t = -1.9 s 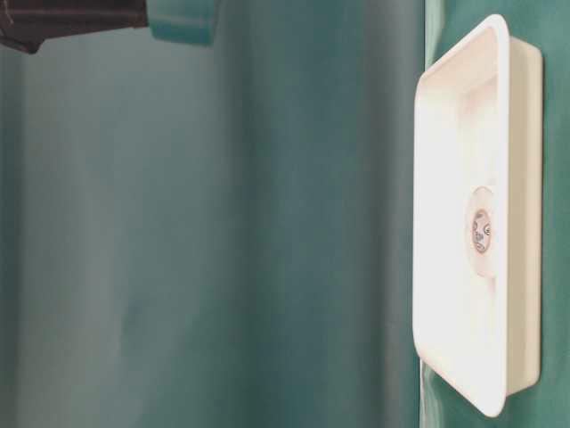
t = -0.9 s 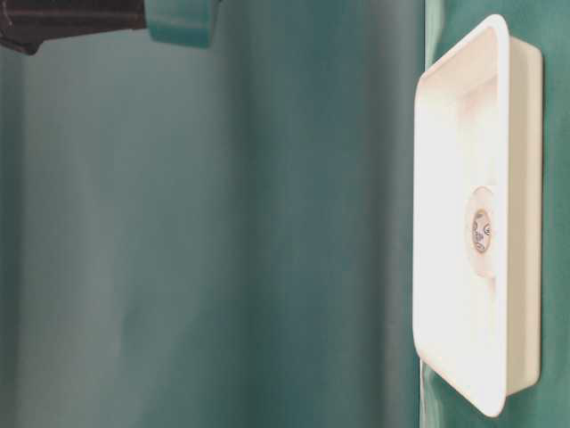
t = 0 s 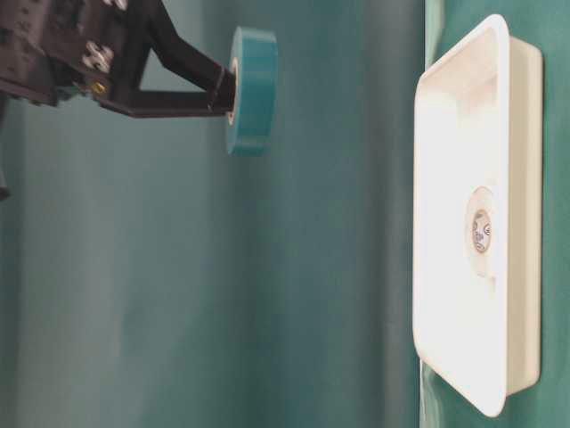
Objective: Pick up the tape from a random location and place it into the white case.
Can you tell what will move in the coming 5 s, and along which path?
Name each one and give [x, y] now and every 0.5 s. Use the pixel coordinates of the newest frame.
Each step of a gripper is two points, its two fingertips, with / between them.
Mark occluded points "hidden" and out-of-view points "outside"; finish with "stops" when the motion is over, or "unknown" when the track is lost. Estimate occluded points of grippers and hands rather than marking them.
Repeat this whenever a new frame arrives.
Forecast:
teal tape roll: [252, 91] [254, 96] [253, 101] [264, 138] [269, 146] [323, 142] [388, 136] [453, 130] [475, 126] [483, 124] [483, 124]
right gripper: [262, 102]/[259, 92] [263, 102]/[260, 96] [262, 104]/[260, 101] [272, 140]/[269, 137] [278, 149]/[275, 145] [331, 144]/[328, 141] [396, 139]/[393, 135] [461, 133]/[457, 129] [472, 130]/[469, 128] [444, 130]/[441, 129] [355, 121]/[352, 120]

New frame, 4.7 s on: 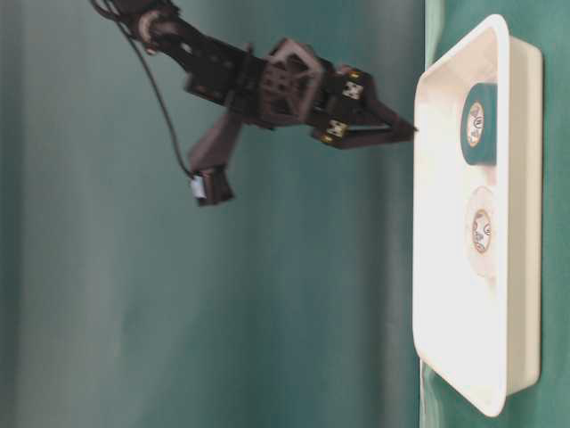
right gripper: [417, 132]/[414, 130] [317, 115]/[314, 114] [311, 151]/[308, 151] [286, 135]/[271, 142] outside outside outside outside outside outside outside

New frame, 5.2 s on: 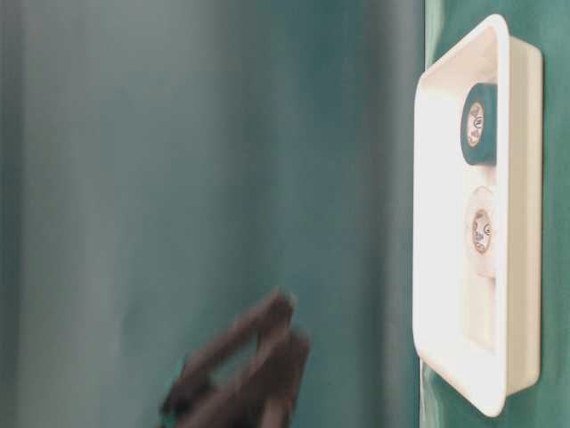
left gripper: [304, 335]/[286, 294] [292, 84]/[282, 78] [342, 4]/[335, 2] [424, 25]/[416, 18] [432, 16]/[424, 11] [448, 16]/[439, 10] outside outside outside outside outside

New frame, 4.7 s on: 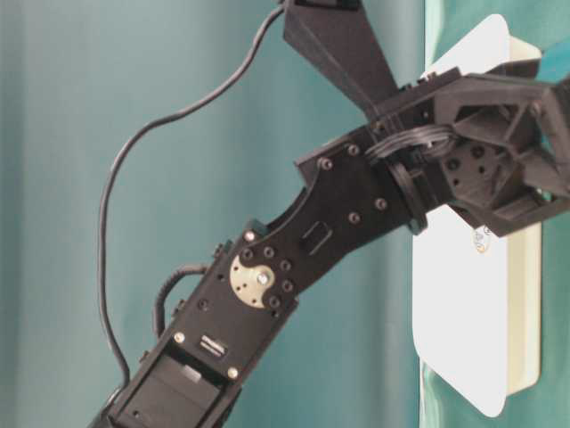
red tape roll: hidden hidden hidden hidden hidden [325, 113] [277, 119] [229, 124] [209, 127] [216, 163] [227, 237]
left gripper: outside outside outside outside outside [349, 95]/[339, 95] [297, 101]/[287, 99] [245, 108]/[235, 103] [224, 111]/[214, 104] [227, 147]/[218, 145] [236, 220]/[229, 219]

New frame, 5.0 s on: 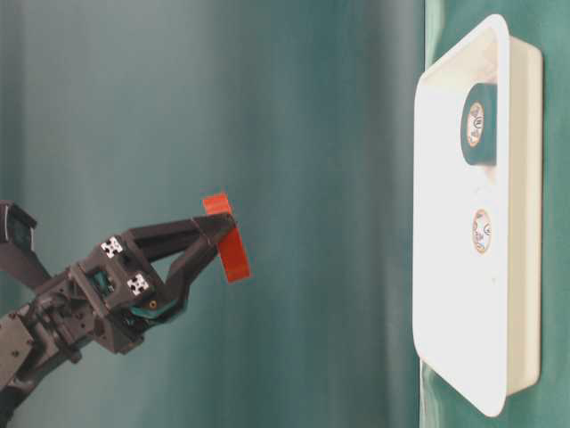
red tape roll: [227, 237] [237, 275] [246, 299] [369, 302] [429, 304] [460, 301] [467, 301] stops
left gripper: [236, 220]/[229, 219] [246, 260]/[239, 258] [256, 283]/[249, 282] [386, 286]/[379, 285] [452, 290]/[441, 287] [463, 281]/[450, 279] [405, 274]/[393, 280] [329, 267]/[318, 283] [306, 268]/[297, 272] [316, 273]/[299, 260] [306, 286]/[287, 267]

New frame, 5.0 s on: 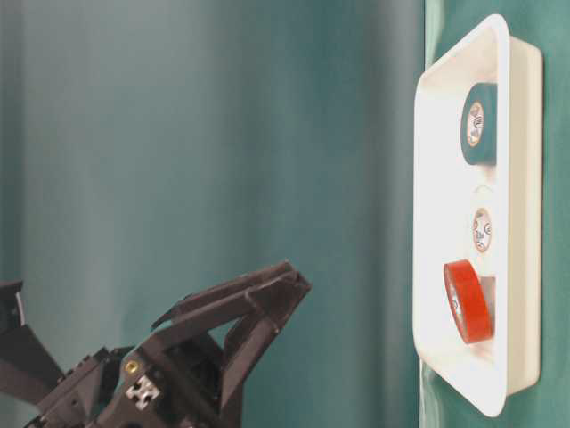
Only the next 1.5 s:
left gripper: [309, 284]/[289, 265] [237, 352]/[232, 325] [206, 413]/[208, 382] [214, 426]/[217, 406]

